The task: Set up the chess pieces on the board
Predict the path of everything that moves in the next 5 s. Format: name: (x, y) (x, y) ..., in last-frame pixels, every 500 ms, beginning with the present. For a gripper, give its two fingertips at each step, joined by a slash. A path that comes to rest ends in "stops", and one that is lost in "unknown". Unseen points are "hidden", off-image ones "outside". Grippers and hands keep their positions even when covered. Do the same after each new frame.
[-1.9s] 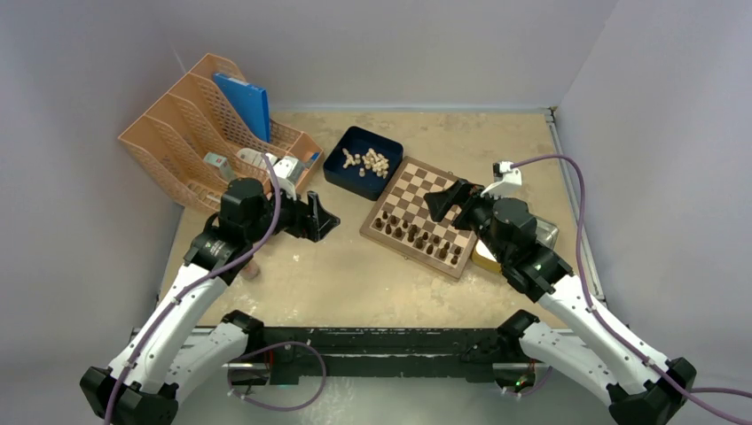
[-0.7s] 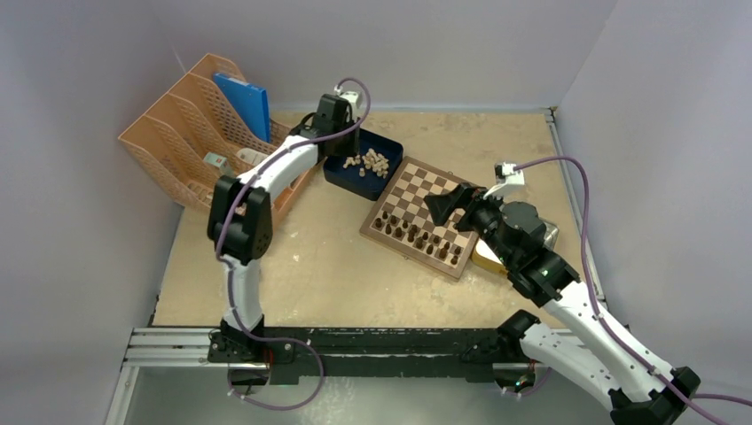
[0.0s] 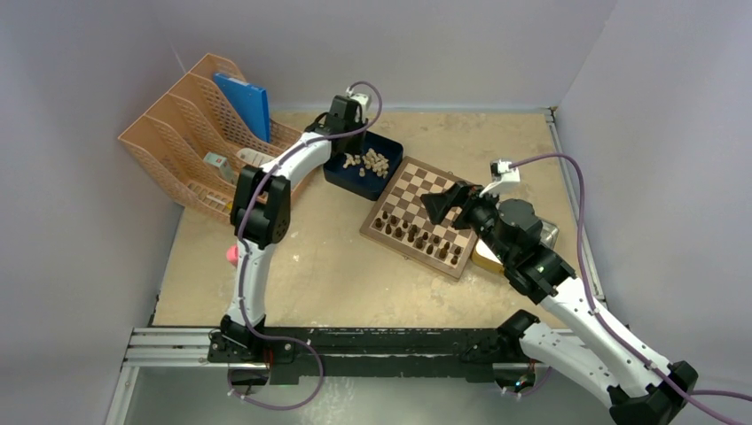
light wooden chess piece: (357, 158) hidden hidden hidden hidden hidden hidden hidden hidden hidden (412, 167)
robot's left gripper: (354, 147)/(361, 148) (354, 155)/(360, 157) (356, 154)/(360, 155) (356, 143)/(360, 144) (380, 138)/(384, 139) (410, 152)/(414, 154) (410, 163)/(414, 165) (410, 161)/(414, 163) (410, 163)/(413, 165) (408, 162)/(416, 167) (405, 147)/(417, 153)
robot's right gripper: (423, 195)/(451, 194) (420, 195)/(448, 194) (419, 195)/(447, 194) (419, 196)/(447, 195) (423, 195)/(451, 193) (437, 198)/(464, 194) stops

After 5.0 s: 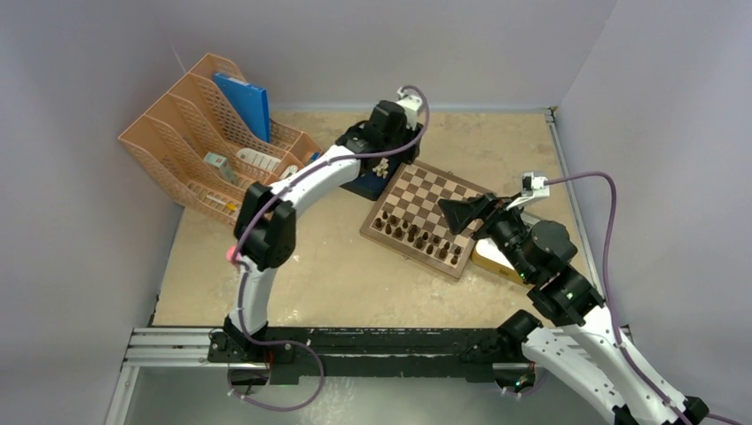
robot's left gripper: (404, 147)/(417, 152) (335, 143)/(359, 147) (305, 202)/(331, 210) (298, 212)/(326, 221) (287, 206)/(318, 215) stops
robot's right gripper: (440, 199)/(466, 197) (424, 192)/(443, 190) (396, 153)/(409, 153) (375, 153)/(384, 152) (366, 152)/(377, 150) (364, 156)/(373, 153) (364, 148)/(371, 146) (367, 153)/(371, 152) (371, 127)/(375, 126) (405, 142)/(410, 141) (431, 156)/(436, 157)

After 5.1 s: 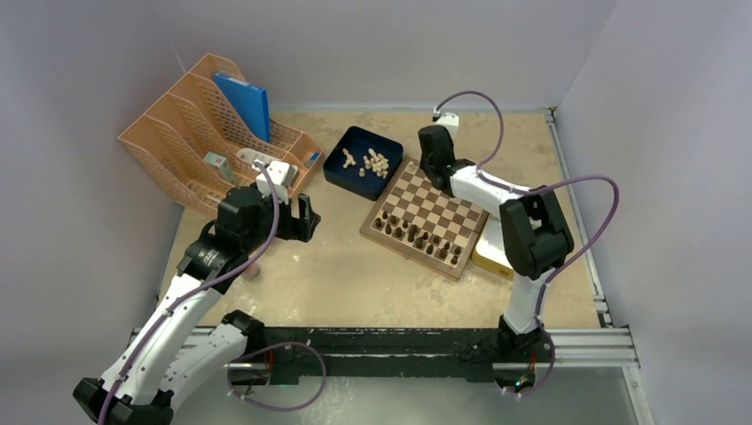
robot's right gripper: (430, 157)/(434, 158) (426, 166)/(430, 166) (424, 165)/(428, 165) (419, 168)/(425, 169) (419, 169)/(424, 170) (415, 171)/(424, 172) (419, 161)/(432, 163) (399, 135)/(410, 136) (374, 144)/(381, 143) (372, 150)/(377, 149) (371, 151)/(375, 151)

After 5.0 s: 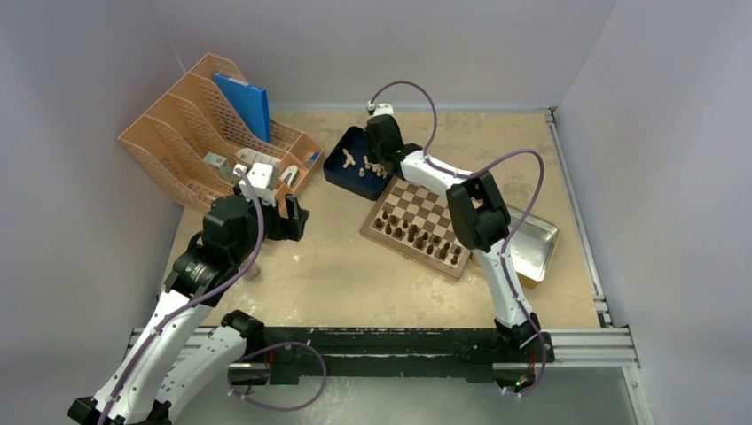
robot's right gripper: (371, 151)/(375, 151) (371, 156)/(375, 155) (370, 160)/(373, 159) (371, 159)/(373, 158) (382, 146)/(385, 146) (399, 168)/(401, 167) (409, 175)/(411, 175) (408, 175)/(411, 175) (408, 173)/(410, 173) stops

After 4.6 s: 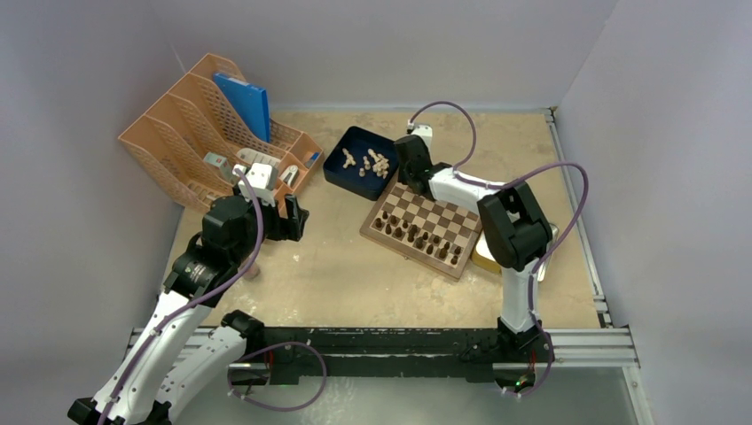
robot's right gripper: (406, 172)/(412, 173) (403, 166)/(411, 167) (379, 141)/(387, 141) (368, 156)/(375, 155) (364, 156)/(370, 155) (365, 161)/(370, 160) (364, 156)/(369, 155) (366, 162)/(368, 161) (370, 159)/(372, 158) (375, 151)/(378, 150) (407, 163)/(409, 163)

